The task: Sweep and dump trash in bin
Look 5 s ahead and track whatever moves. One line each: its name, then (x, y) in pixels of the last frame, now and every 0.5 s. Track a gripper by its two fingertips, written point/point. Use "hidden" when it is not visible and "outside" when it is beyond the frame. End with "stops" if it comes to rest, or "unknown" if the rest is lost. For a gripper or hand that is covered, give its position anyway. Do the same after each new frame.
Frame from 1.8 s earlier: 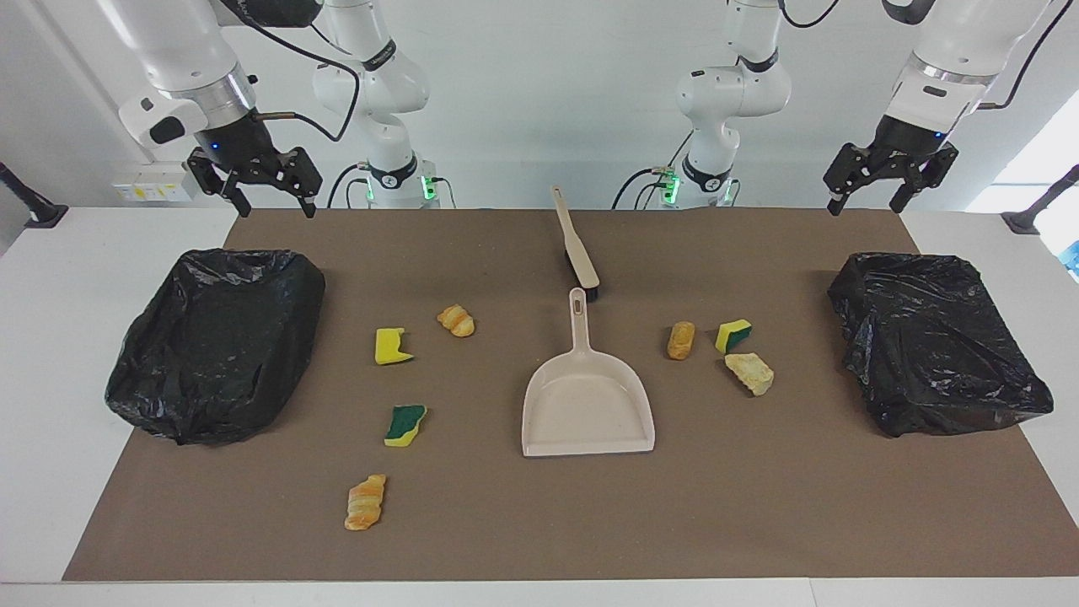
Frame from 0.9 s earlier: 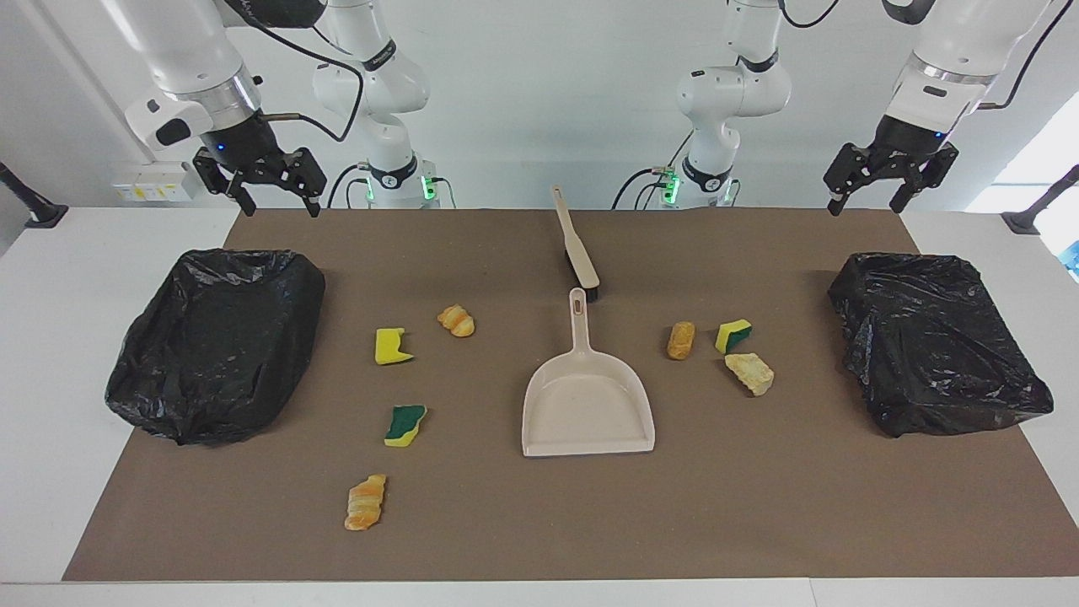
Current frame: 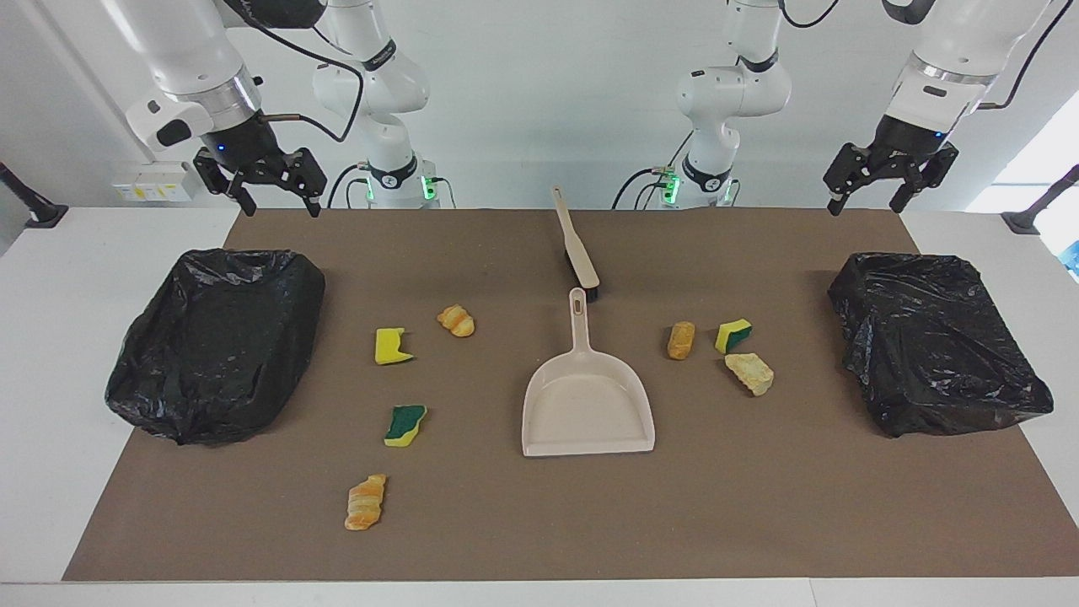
beige hand brush with black bristles: (578, 251) (578, 251) (578, 251) (578, 251) (578, 251) (578, 251) (578, 251) (578, 251) (575, 251) (574, 247) (659, 250)
robot's left gripper: (837, 211)/(895, 208) (837, 211)/(895, 208) (837, 211)/(895, 208) (775, 204)/(832, 202) (673, 205)/(723, 202) (596, 209)/(642, 206) (550, 218)/(590, 216) (544, 220)/(583, 219) (557, 223)/(569, 222) (578, 214)/(589, 213) (655, 195)/(668, 194)
robot's right gripper: (254, 212)/(314, 213) (255, 211)/(314, 213) (255, 212)/(314, 213) (255, 212)/(314, 213) (257, 208)/(316, 210) (267, 211)/(326, 212) (296, 239)/(354, 237) (356, 279)/(413, 277) (416, 294)/(471, 293) (436, 293)/(489, 292) (456, 295)/(509, 295)

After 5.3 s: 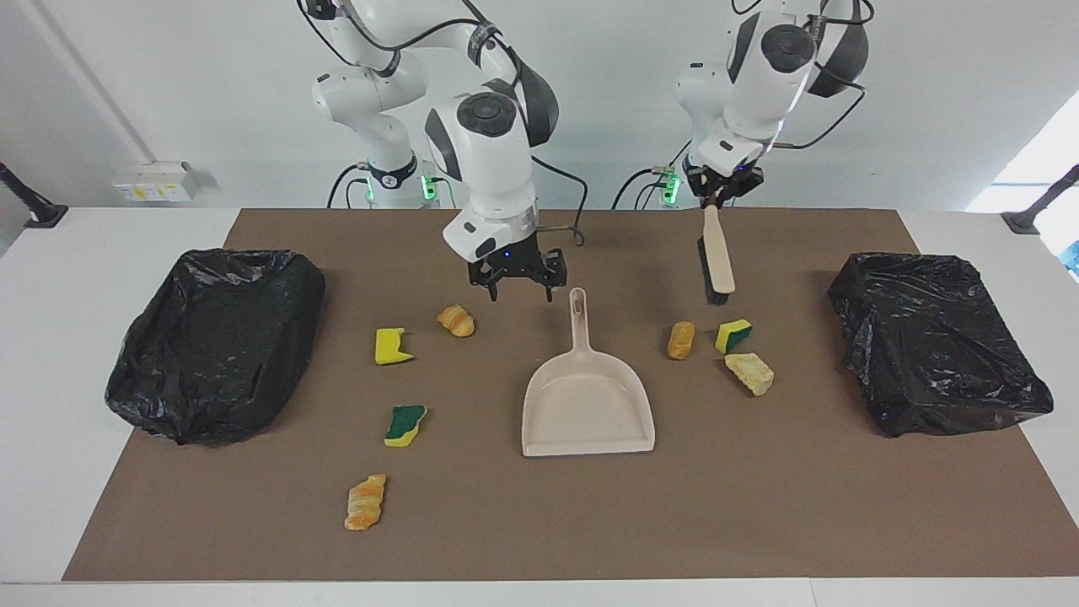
beige dustpan: (587, 396) (587, 396) (587, 396) (590, 392) (586, 386) (575, 378) (575, 349) (574, 320) stops
beige hand brush with black bristles: (715, 253) (759, 273) (838, 351) (809, 353) (763, 347) (752, 337) (771, 329) (737, 323) (668, 311) (625, 294) (663, 295)
small brown bread roll: (681, 341) (681, 341) (681, 341) (681, 341) (680, 340) (678, 339) (678, 339) (668, 338) (628, 328) (585, 316) (581, 320)
yellow and green sponge piece: (733, 336) (733, 336) (733, 336) (733, 336) (723, 333) (708, 328) (708, 327) (694, 325) (648, 313) (609, 305) (613, 322)
pale bread chunk: (750, 373) (750, 373) (750, 373) (749, 373) (730, 368) (707, 360) (708, 359) (694, 360) (641, 354) (589, 345) (585, 349)
robot's left gripper: (705, 207)/(717, 207) (802, 253)/(816, 253) (823, 307)/(837, 307) (787, 315)/(801, 315) (742, 302)/(755, 301) (745, 295)/(758, 294) (769, 291)/(780, 288) (722, 289)/(733, 288) (660, 275)/(672, 276) (616, 253)/(628, 255) (670, 246)/(682, 246)
robot's right gripper: (496, 298)/(547, 299) (547, 315)/(595, 315) (562, 320)/(596, 320) (575, 316)/(589, 316) (554, 304)/(569, 303) (521, 305)/(534, 299) (504, 308)/(509, 295) (500, 303)/(503, 290) stops

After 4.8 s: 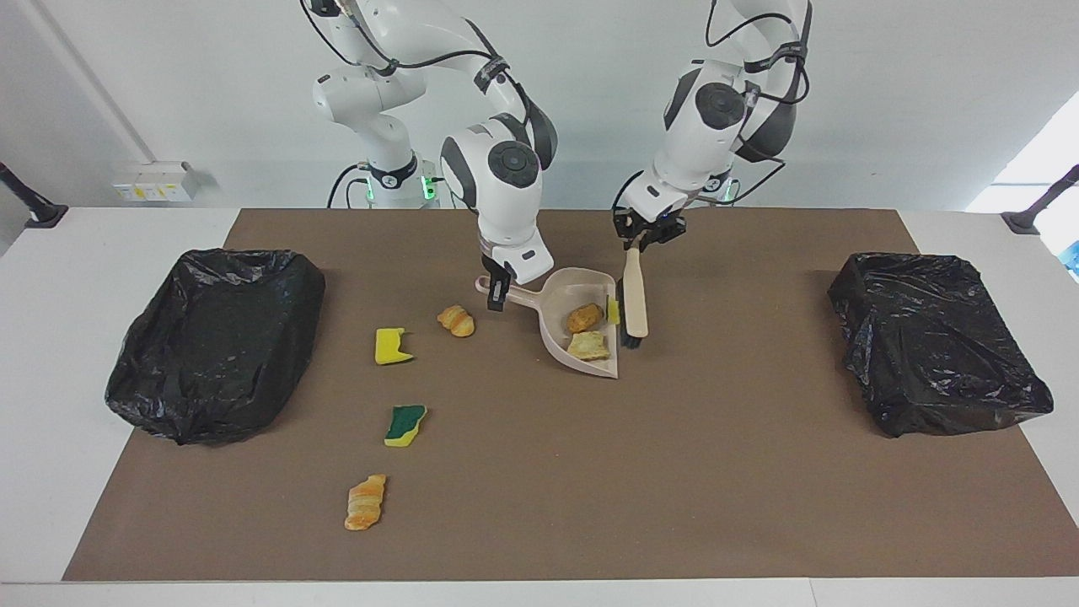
beige hand brush with black bristles: (632, 292) (705, 298) (684, 303) (647, 299) (621, 289) (669, 274) (670, 258) stops
small brown bread roll: (583, 317) (578, 324) (581, 327) (570, 327) (555, 322) stops
yellow and green sponge piece: (612, 309) (615, 339) (617, 340) (601, 336) (581, 329) stops
robot's left gripper: (651, 244)/(664, 246) (687, 250)/(699, 251) (688, 263)/(700, 264) (633, 255)/(644, 258) (617, 248)/(629, 251) (664, 230)/(676, 231) (654, 215)/(666, 215) stops
robot's right gripper: (498, 307)/(501, 294) (495, 310)/(498, 297) (496, 322)/(498, 310) (489, 330)/(490, 317) (494, 328)/(495, 315) (492, 324)/(492, 320) (489, 328)/(489, 318) stops

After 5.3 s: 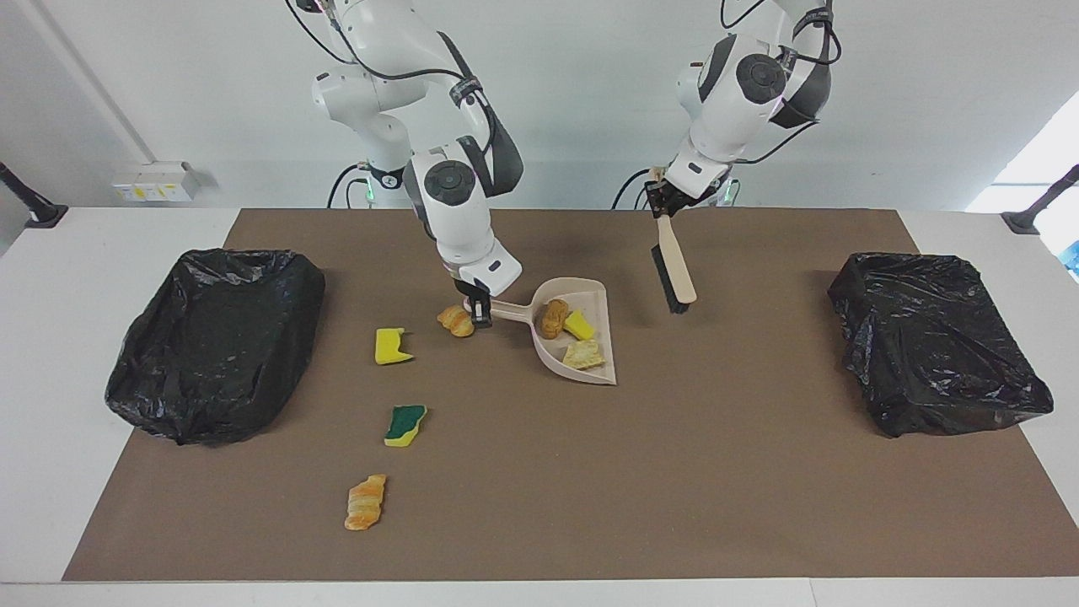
beige dustpan: (565, 327) (565, 327) (562, 326) (561, 325) (560, 325) (558, 322) (556, 315) (549, 317) (500, 303) (423, 284) (312, 276)
beige hand brush with black bristles: (669, 256) (669, 256) (669, 256) (669, 256) (669, 256) (669, 256) (669, 256) (670, 259) (642, 267) (608, 271) (599, 273)
small brown bread roll: (553, 319) (553, 319) (551, 317) (546, 317) (541, 317) (541, 315) (538, 310) (532, 309) (482, 293) (405, 274) (297, 265)
yellow and green sponge piece: (578, 325) (578, 325) (576, 324) (573, 322) (572, 320) (571, 318) (569, 309) (565, 299) (518, 282) (443, 264) (338, 259)
pale bread chunk: (583, 354) (583, 354) (581, 353) (579, 352) (578, 350) (577, 348) (578, 339) (572, 334) (524, 318) (448, 299) (334, 293)
robot's left gripper: (656, 216)/(668, 215) (656, 216)/(668, 215) (656, 216)/(668, 215) (656, 216)/(668, 215) (656, 216)/(668, 215) (656, 216)/(668, 215) (656, 216)/(668, 215) (653, 222)/(665, 222) (611, 233)/(622, 232) (583, 237)/(594, 236) (581, 241)/(597, 239)
robot's right gripper: (487, 326)/(486, 311) (486, 326)/(486, 311) (486, 324)/(485, 309) (485, 325)/(483, 309) (488, 323)/(486, 306) (494, 319)/(493, 303) (486, 321)/(485, 308) (473, 320)/(474, 306) (398, 302)/(399, 287) (300, 285)/(302, 270) (184, 270)/(189, 255)

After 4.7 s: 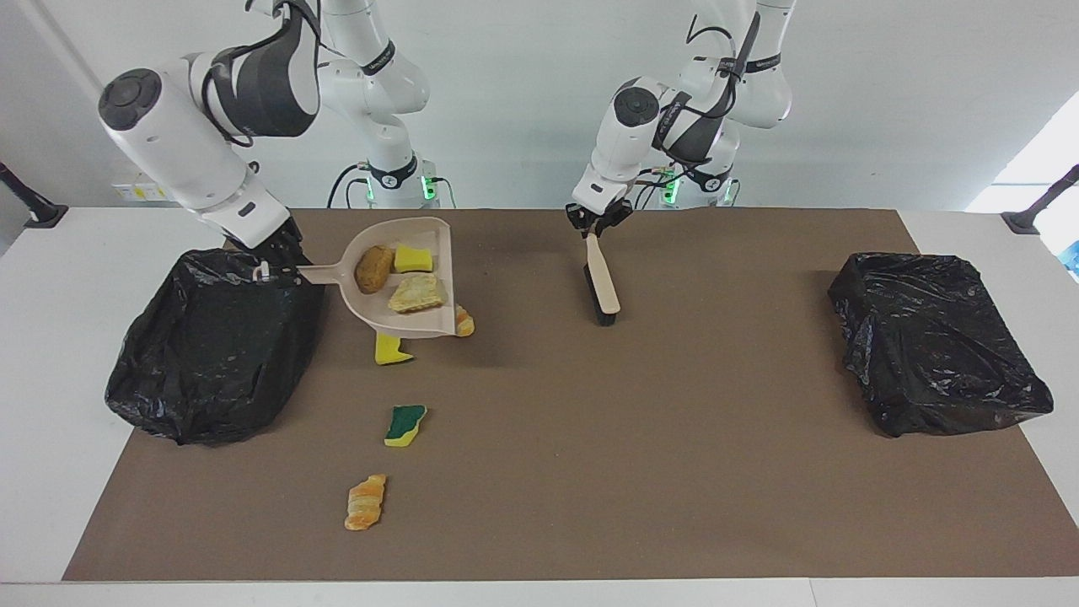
beige dustpan: (391, 278) (260, 274) (182, 267) (173, 273) (170, 269) (178, 250) (212, 265) (320, 321) (419, 368) (488, 402) (545, 422)
small brown bread roll: (374, 268) (246, 261) (174, 252) (190, 267) (243, 299) (264, 311) hidden hidden (265, 312) stops
yellow and green sponge piece: (413, 260) (288, 257) (217, 256) (229, 269) (245, 274) (245, 275) hidden hidden (243, 275) stops
pale bread chunk: (416, 293) (281, 292) (204, 289) (203, 306) (236, 332) (250, 341) stops
robot's left gripper: (581, 240)/(592, 239) (578, 240)/(608, 236) (612, 255)/(650, 246) (685, 261)/(726, 251) (751, 262)/(793, 257) (796, 244)/(845, 241) (813, 233)/(868, 230) (778, 231)/(834, 232) (799, 224)/(856, 224) (817, 220)/(873, 218) (818, 187)/(875, 184)
robot's right gripper: (250, 279)/(254, 263) (140, 261)/(147, 247) (78, 241)/(87, 226) (75, 236)/(86, 220) (70, 222)/(81, 207) (101, 197)/(116, 183) (208, 225)/(229, 217) (326, 254)/(346, 250) (435, 294)/(454, 294) (511, 331)/(528, 332) (544, 351)/(566, 350)

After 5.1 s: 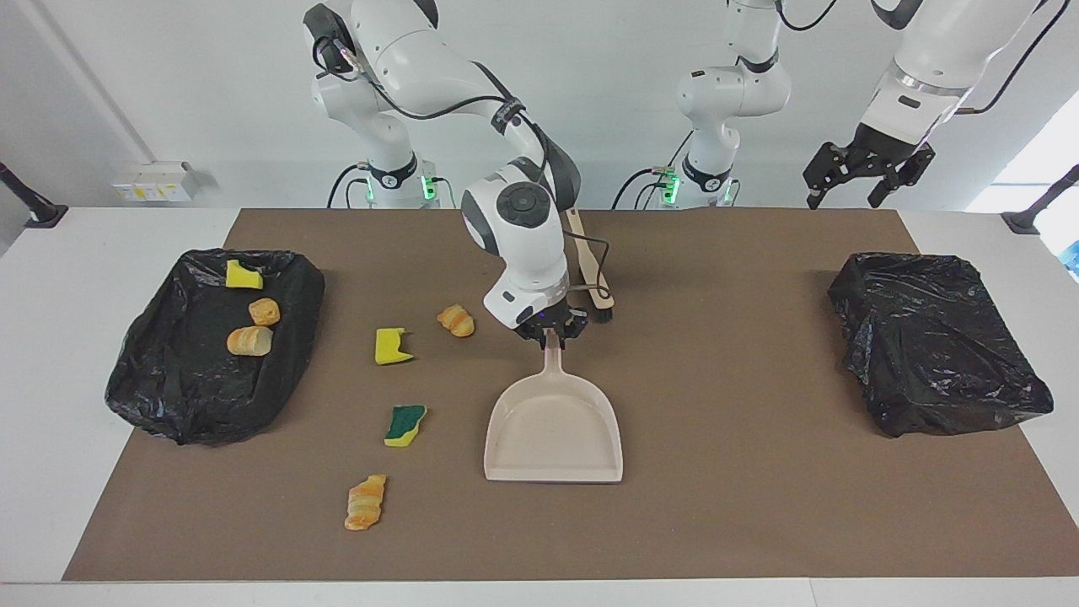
beige dustpan: (553, 425) (556, 426) (558, 427) (558, 427) (558, 427) (558, 427) (558, 427) (558, 427) (561, 425) (584, 415) (619, 400)
beige hand brush with black bristles: (592, 271) (592, 271) (592, 271) (592, 271) (592, 271) (591, 271) (585, 268) (546, 252) (484, 260) (393, 301) (364, 344)
robot's left gripper: (820, 182)/(877, 180) (825, 174)/(882, 172) (831, 196)/(889, 194) (748, 238)/(805, 238) (670, 274)/(723, 273) (589, 317)/(639, 316) (557, 340)/(604, 341) (539, 348)/(583, 350) (555, 354)/(570, 354) (602, 339)/(618, 343) (671, 320)/(685, 330)
robot's right gripper: (542, 351)/(568, 350) (526, 322)/(575, 319) (539, 253)/(584, 247) (551, 223)/(591, 214) (564, 226)/(594, 218) (570, 234)/(590, 228) (565, 231)/(576, 228) (522, 208)/(534, 207) (465, 209)/(477, 211) (395, 246)/(408, 246) (334, 313)/(349, 311)

